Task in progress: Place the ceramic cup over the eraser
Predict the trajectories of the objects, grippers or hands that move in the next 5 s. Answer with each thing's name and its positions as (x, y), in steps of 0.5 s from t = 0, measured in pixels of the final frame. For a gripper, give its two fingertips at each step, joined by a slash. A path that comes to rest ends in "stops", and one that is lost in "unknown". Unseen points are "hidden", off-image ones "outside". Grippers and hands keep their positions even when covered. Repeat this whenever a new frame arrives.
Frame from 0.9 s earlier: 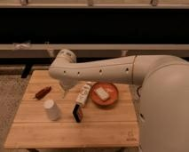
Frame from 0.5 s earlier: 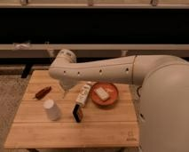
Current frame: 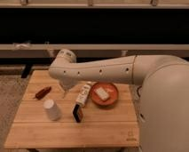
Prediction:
robot's right gripper: (80, 85)/(64, 99) (80, 85)/(64, 99) (80, 85)/(64, 99) (79, 85)/(63, 99) (65, 90)/(49, 108) (52, 98)/(39, 118) (54, 98)/(42, 118) (56, 98)/(44, 117) (57, 99)/(45, 117) (58, 100)/(45, 118) (56, 103)/(47, 116)

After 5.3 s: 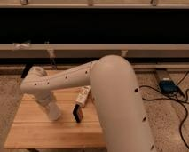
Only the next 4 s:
white ceramic cup: (52, 110) (53, 108) (56, 105) (60, 102) (68, 101) (75, 102) (76, 106) (76, 108) (81, 110)
robot's right gripper: (54, 106)/(49, 113) (52, 106)/(51, 107) (52, 101)/(51, 102) (60, 99)/(59, 101) (71, 98)/(70, 99) (77, 100)/(76, 101) (76, 104)/(76, 105) (78, 103)/(72, 110) (87, 100)/(72, 116)

